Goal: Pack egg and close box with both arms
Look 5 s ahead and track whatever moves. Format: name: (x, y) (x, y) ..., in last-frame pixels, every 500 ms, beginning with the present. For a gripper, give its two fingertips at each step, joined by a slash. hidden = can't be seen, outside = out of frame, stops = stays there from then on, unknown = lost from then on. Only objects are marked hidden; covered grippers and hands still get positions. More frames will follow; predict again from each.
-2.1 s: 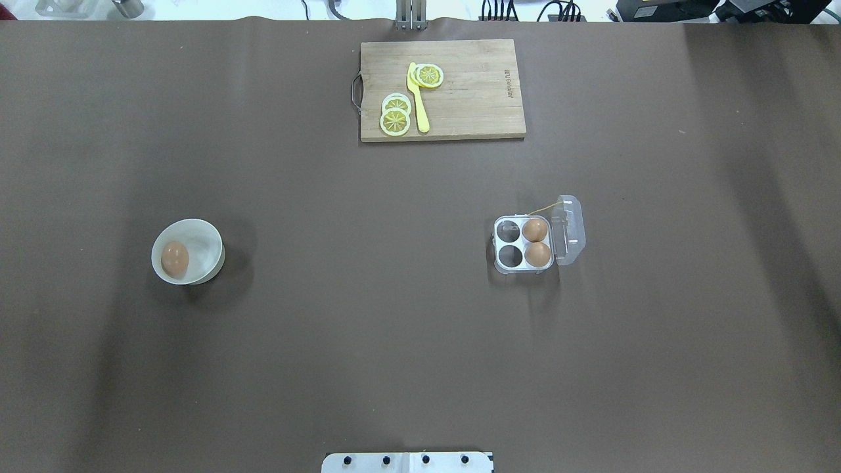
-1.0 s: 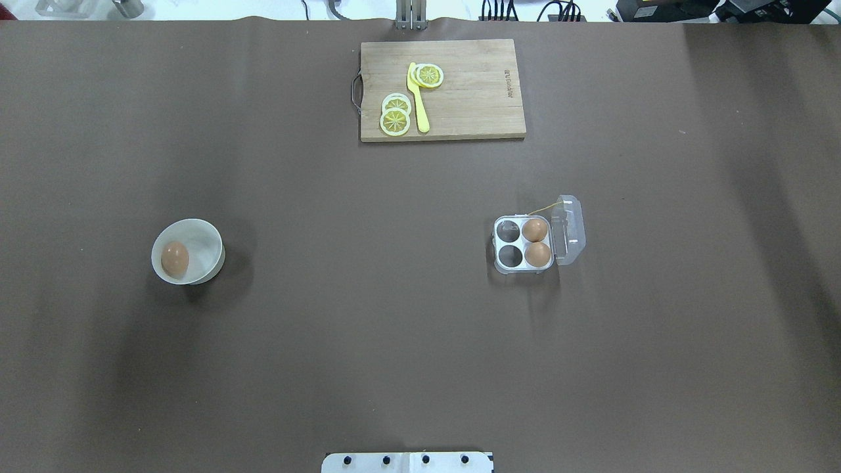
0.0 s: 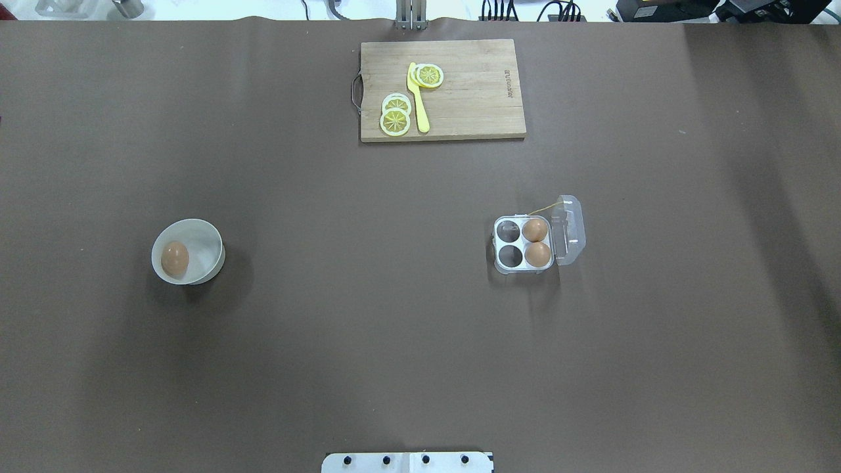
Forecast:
robot's left gripper: outside (27, 143)/(75, 138) (81, 155)/(129, 148) (129, 171)/(177, 164) (151, 193)/(198, 187) (151, 212)/(198, 207) (151, 228)/(198, 224) (157, 232)/(204, 229) (162, 244)/(209, 243) (165, 249)/(211, 248) (168, 252)/(212, 252)

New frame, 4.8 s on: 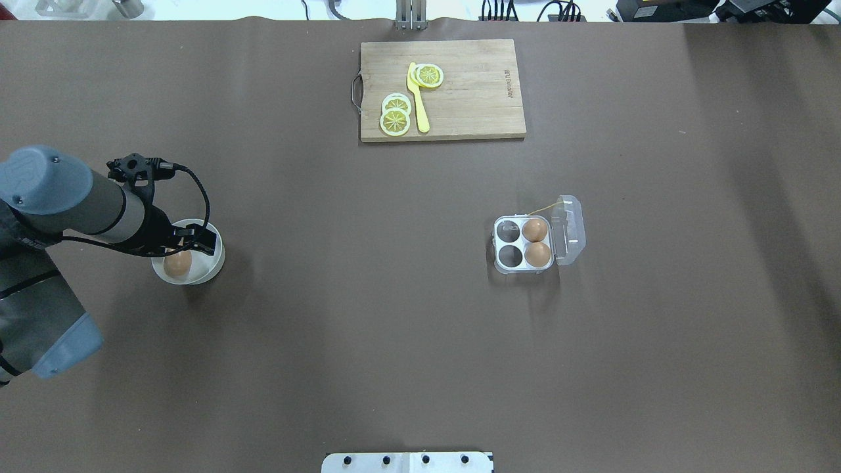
brown egg: (179, 261) (183, 261) (188, 262) (191, 263) (193, 264) (194, 263) (227, 239) (272, 217) (327, 209) (383, 211) (425, 231)
robot's left gripper: (166, 251)/(212, 250) (170, 252)/(211, 252) (176, 254)/(209, 254) (180, 258)/(209, 258) (186, 261)/(210, 261) (191, 260)/(216, 260) (220, 238)/(246, 238) (265, 217)/(292, 216) (321, 201)/(348, 200) (372, 210)/(400, 210) (414, 227)/(441, 227)

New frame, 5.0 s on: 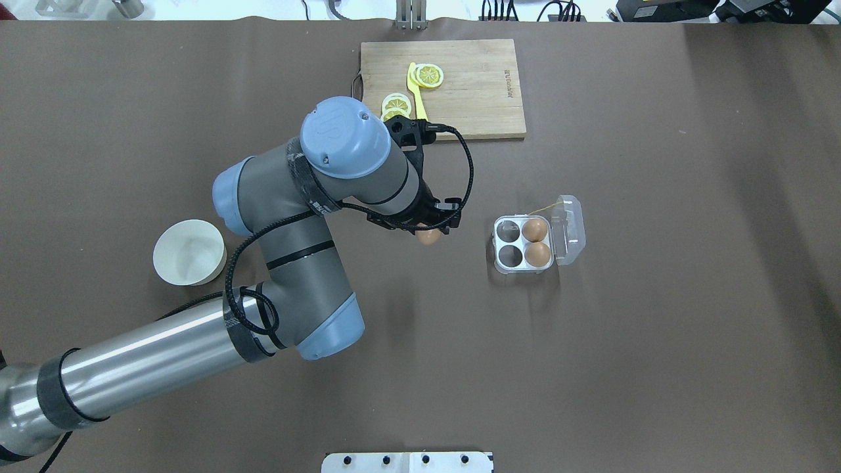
brown egg: (428, 233) (476, 233) (504, 237) (516, 238) (512, 237) (510, 241) (511, 249) (512, 254) stops
robot's left gripper: (417, 228)/(444, 228) (466, 236)/(494, 236) (494, 231)/(521, 230) (505, 228)/(532, 227) (499, 226)/(525, 225) (497, 233)/(523, 233) (507, 242)/(533, 242) (510, 247)/(536, 247) (505, 247)/(531, 247) (498, 247)/(532, 248) (498, 240)/(544, 241)

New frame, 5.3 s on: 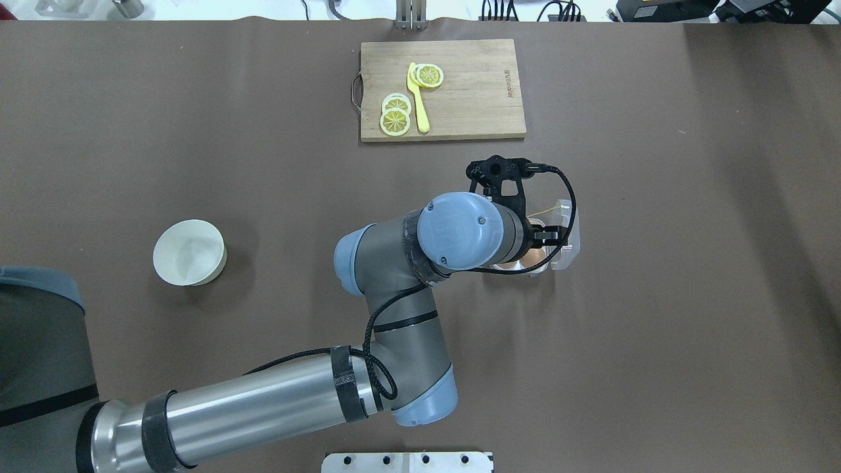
robot's left gripper: (499, 231)/(549, 232) (439, 195)/(492, 198) (336, 158)/(389, 166) (209, 115)/(260, 131) (77, 93)/(127, 115) outside/(30, 137) outside outside outside outside outside
robot's right gripper: outside outside outside outside (817, 159)/outside (757, 162)/(793, 163) (699, 175)/(732, 174) (643, 186)/(675, 185) (598, 203)/(630, 200) (553, 217)/(587, 215) (535, 221)/(569, 218)

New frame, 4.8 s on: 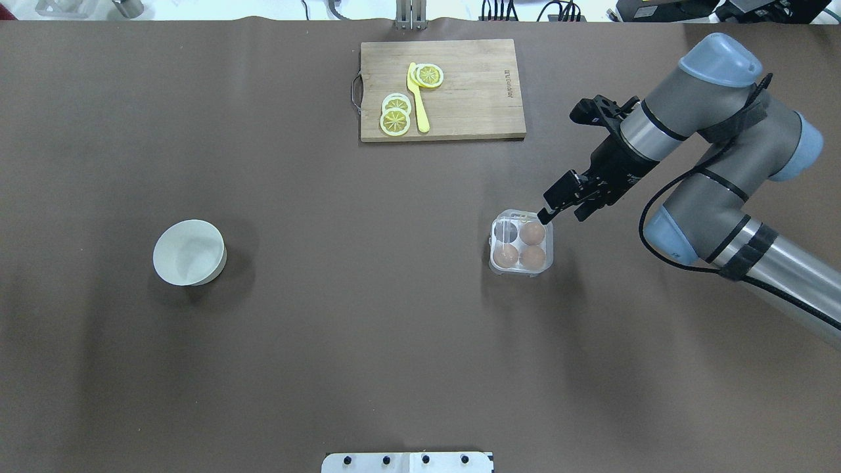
robot's right gripper: (542, 221)/(576, 218) (533, 219)/(565, 216) (538, 210)/(571, 207) (580, 159)/(615, 161) (661, 106)/(696, 114) (764, 89)/(802, 93) outside outside outside outside outside

